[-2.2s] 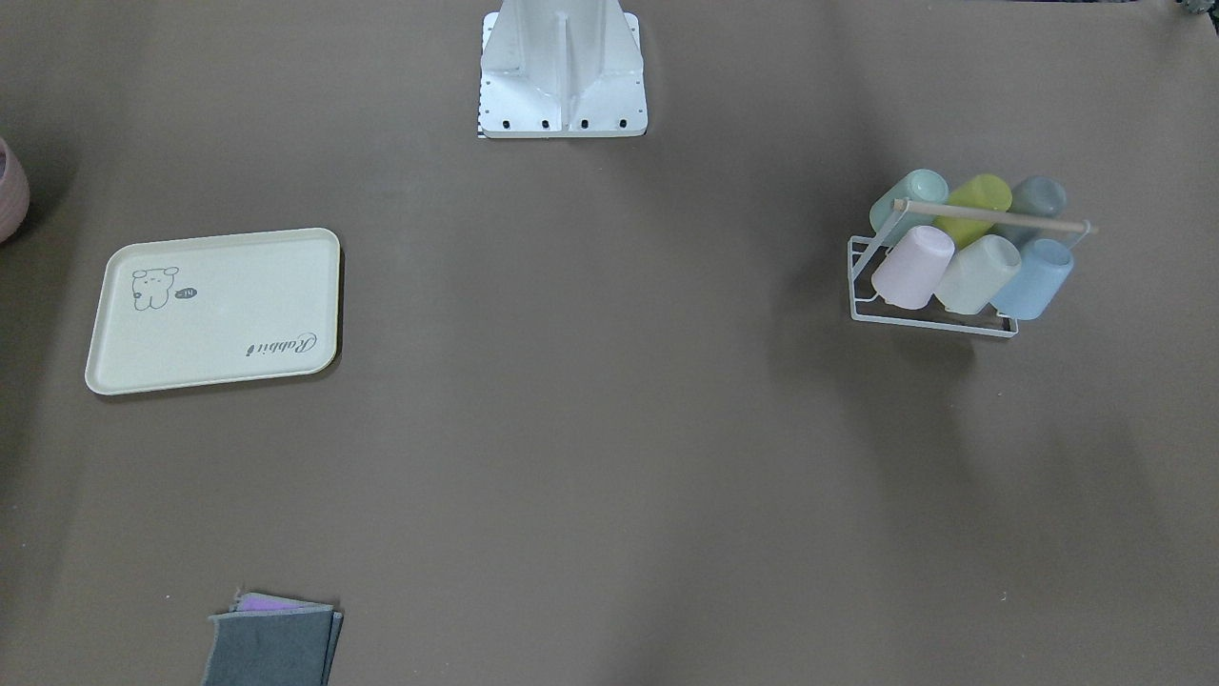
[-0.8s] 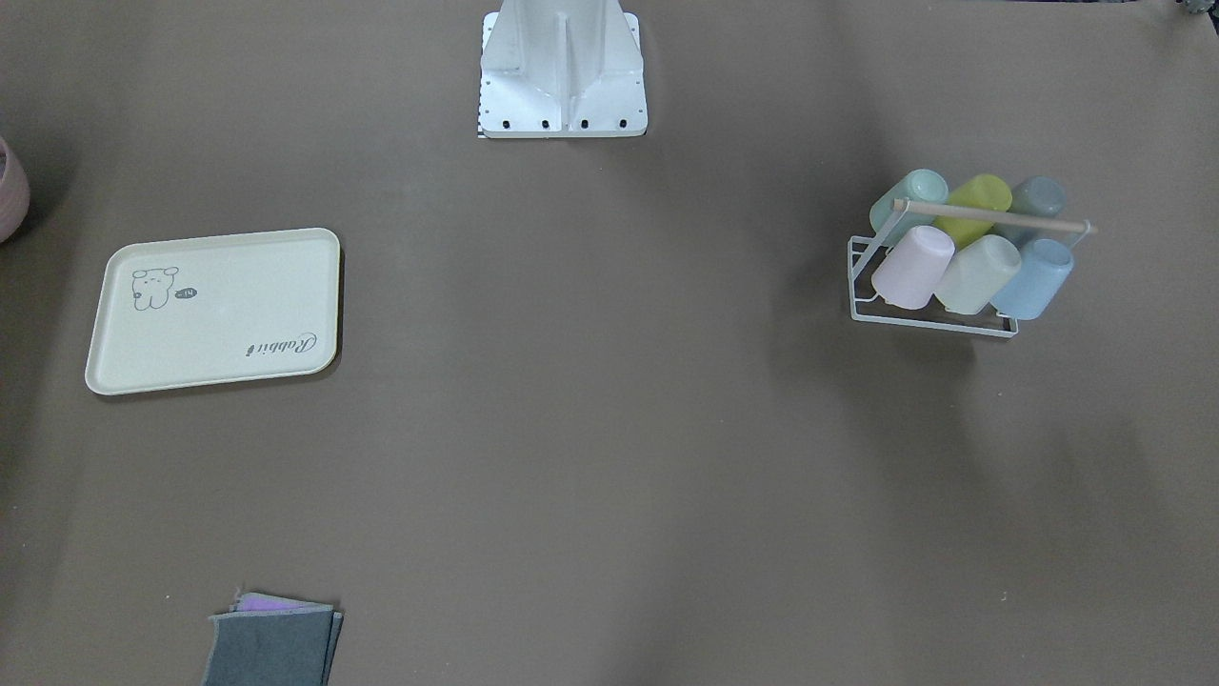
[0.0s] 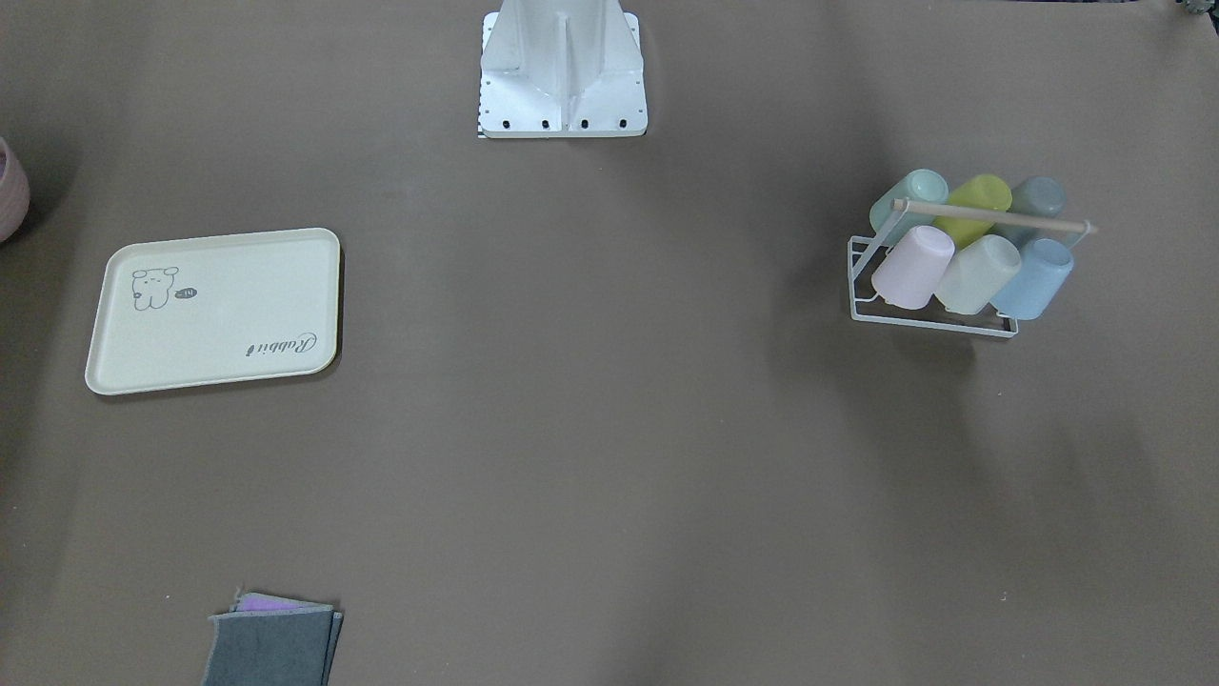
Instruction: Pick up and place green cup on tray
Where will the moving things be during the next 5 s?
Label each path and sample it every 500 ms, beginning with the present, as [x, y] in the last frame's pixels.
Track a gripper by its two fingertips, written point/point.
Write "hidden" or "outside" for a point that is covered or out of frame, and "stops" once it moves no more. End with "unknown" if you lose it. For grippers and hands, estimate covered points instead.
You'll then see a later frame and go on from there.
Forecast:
robot's left gripper: outside outside outside [1205, 159]/[1128, 160] [1088, 147]/[1003, 128] [1020, 154]/[944, 126] [994, 123]/[932, 101] [982, 115]/[945, 100] [963, 126]/[962, 110] [925, 138]/[946, 123] [895, 146]/[929, 134]
robot's right gripper: outside outside outside outside outside outside outside outside [28, 315]/outside [89, 318]/[18, 315] [98, 324]/[29, 322]

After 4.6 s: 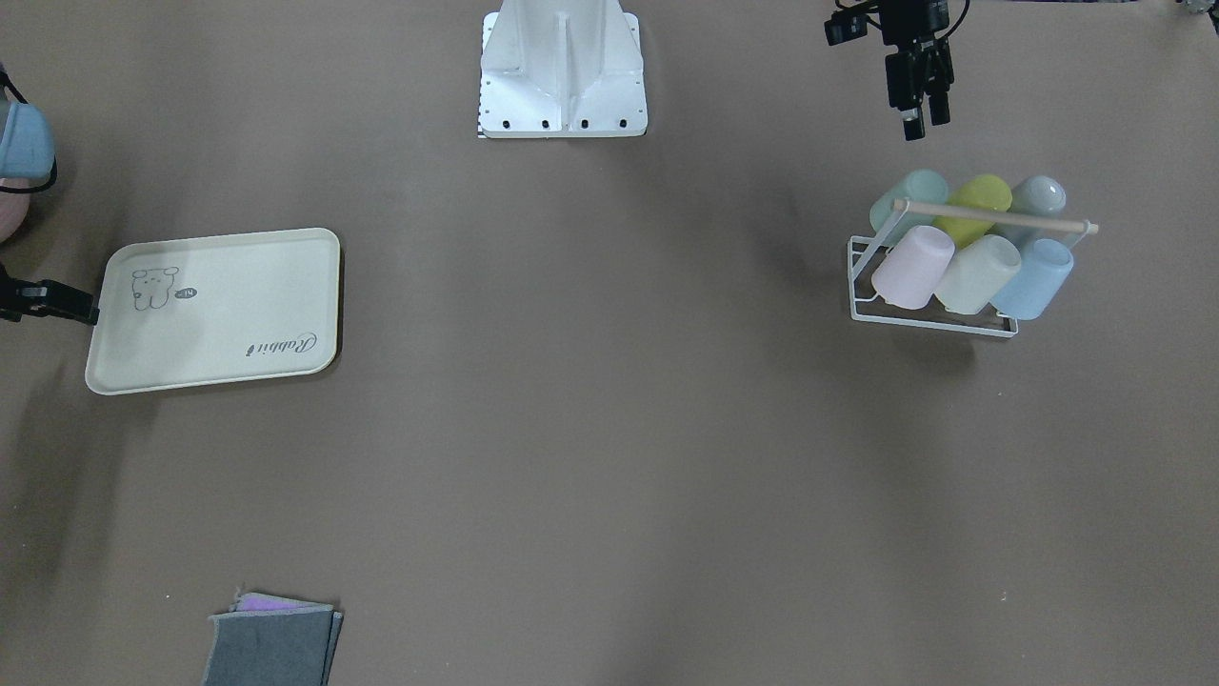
robot's left gripper: [917, 140]/[941, 126] [889, 148]/[927, 137] [870, 159]/[919, 150] [874, 175]/[927, 166] [876, 193]/[932, 181] [887, 207]/[943, 193] [884, 219]/[938, 205] [890, 224]/[935, 212] [894, 225]/[935, 215] stops
robot's right gripper: [94, 319]/[23, 316] [100, 327]/[32, 324] [113, 332]/[52, 329] [113, 343]/[62, 340] [110, 343]/[70, 340] [106, 341]/[74, 340] [101, 341]/[80, 340] [103, 343]/[83, 342] [102, 343]/[87, 342] stops

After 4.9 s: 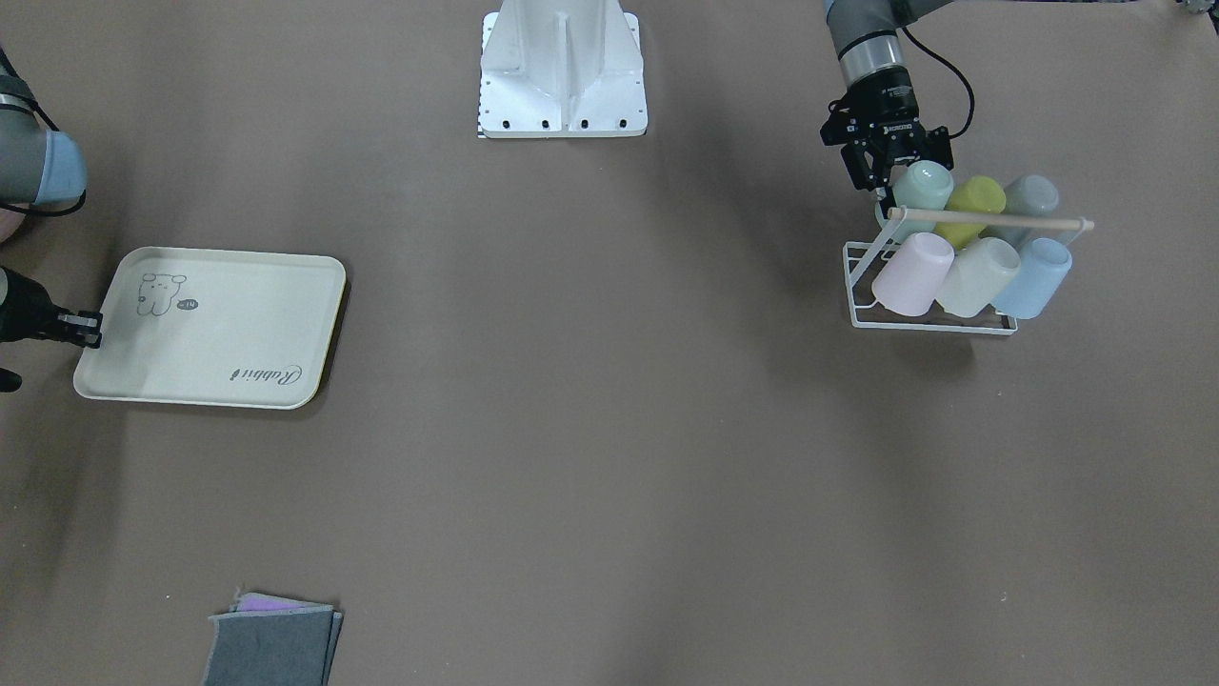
mint green cup: [918, 198] [930, 193] [933, 182] [951, 161] [955, 145] [947, 133] [939, 121] [886, 140] [800, 182] [746, 212] [704, 235]
cream rabbit tray: [211, 326] [222, 324] [221, 330] [220, 328] [287, 323] [393, 320] [499, 316] [564, 308] [598, 296] [609, 304] [608, 314]
robot's left gripper: [895, 217]/[937, 210] [909, 209]/[952, 202] [911, 197]/[955, 192] [931, 177]/[976, 173] [947, 148]/[994, 149] [951, 124]/[981, 140] [948, 113]/[945, 141] [908, 132]/[871, 153] [811, 195]/[768, 198] [762, 223]/[718, 220] [716, 275]/[672, 266]
robot's right gripper: [98, 343]/[93, 343] [104, 342]/[99, 342] [98, 340]/[94, 340] [85, 332]/[81, 332] [100, 318]/[97, 318] [199, 332]/[195, 333] [366, 345]/[362, 346] [460, 313]/[457, 314] [490, 307]/[487, 307] [499, 315]/[484, 318] [504, 310]/[438, 321]

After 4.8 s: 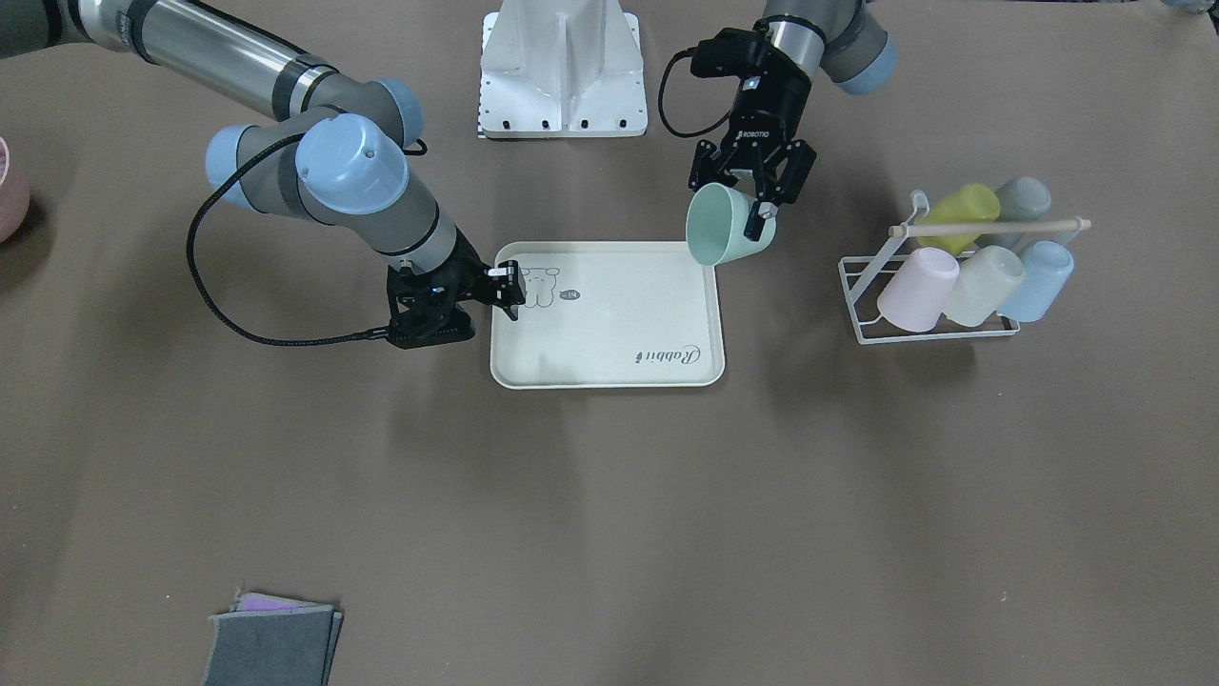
mint green cup: [729, 223] [678, 248] [627, 273] [599, 287] [597, 289] [591, 294] [588, 295] [587, 294] [586, 289] stops
robot's left gripper: [747, 242]/[703, 236] [675, 310]/[632, 296] [622, 318]/[582, 292] [622, 311]/[587, 280] [613, 312]/[580, 280] [606, 320]/[575, 288] [597, 317]/[567, 284] [600, 317]/[569, 284] [600, 316]/[570, 283] [597, 309]/[566, 274] [598, 306]/[566, 269]
robot's right gripper: [510, 316]/[469, 323] [457, 311]/[390, 323] [353, 307]/[277, 321] [203, 257]/[119, 277] [33, 266]/outside outside outside outside outside outside outside

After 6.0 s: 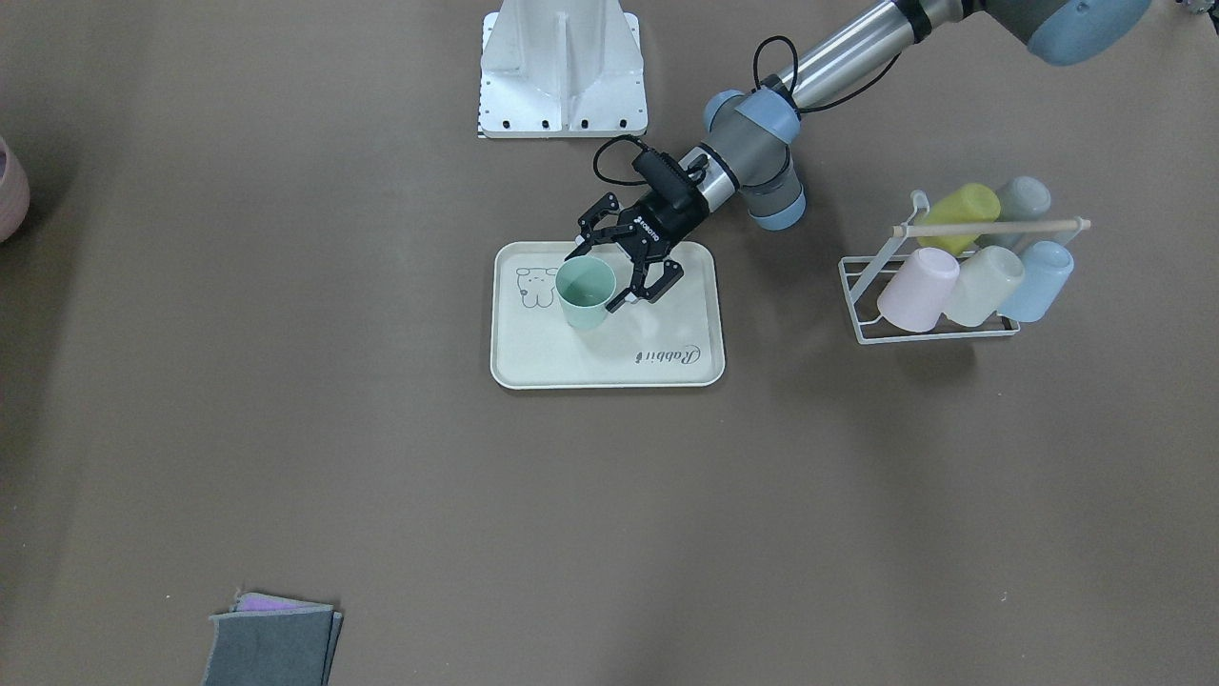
robot's left gripper: [607, 309]/[570, 267] [599, 300]/[558, 253] [606, 303]/[552, 253] [751, 369]/[652, 330] [1046, 442]/[910, 425] outside outside outside outside outside outside/[1199, 260]

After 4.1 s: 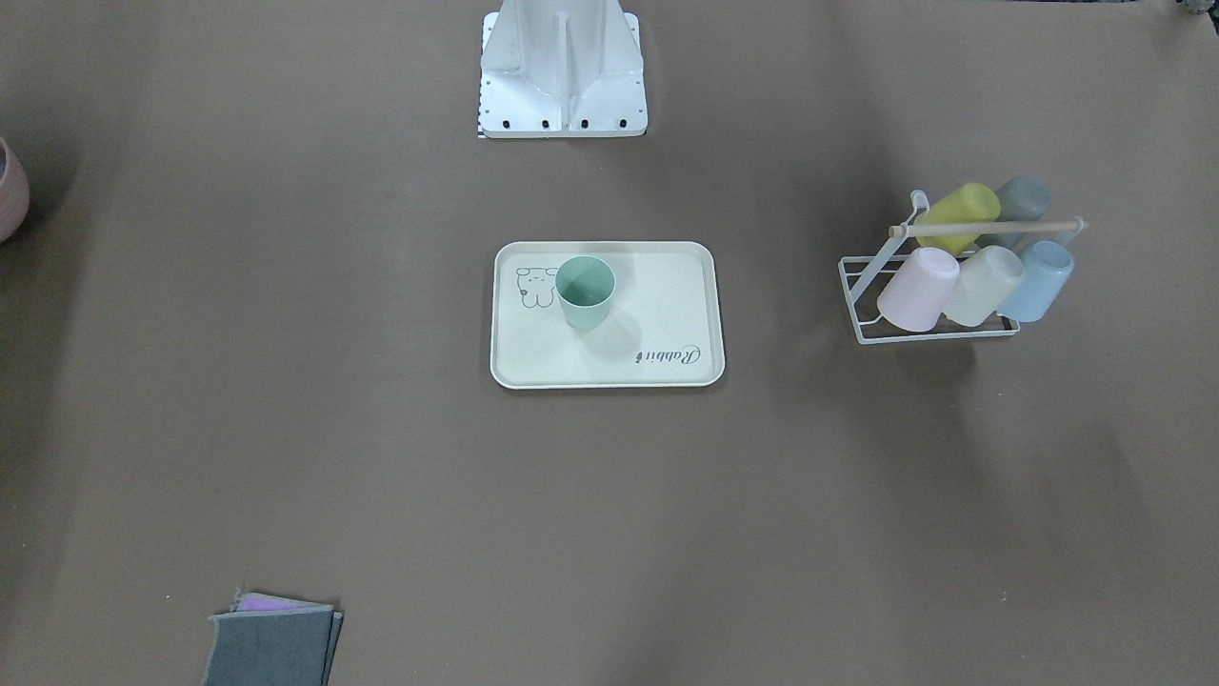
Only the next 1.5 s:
robot's left gripper: outside outside/[1217, 262] outside/[1198, 259] outside/[1205, 248]

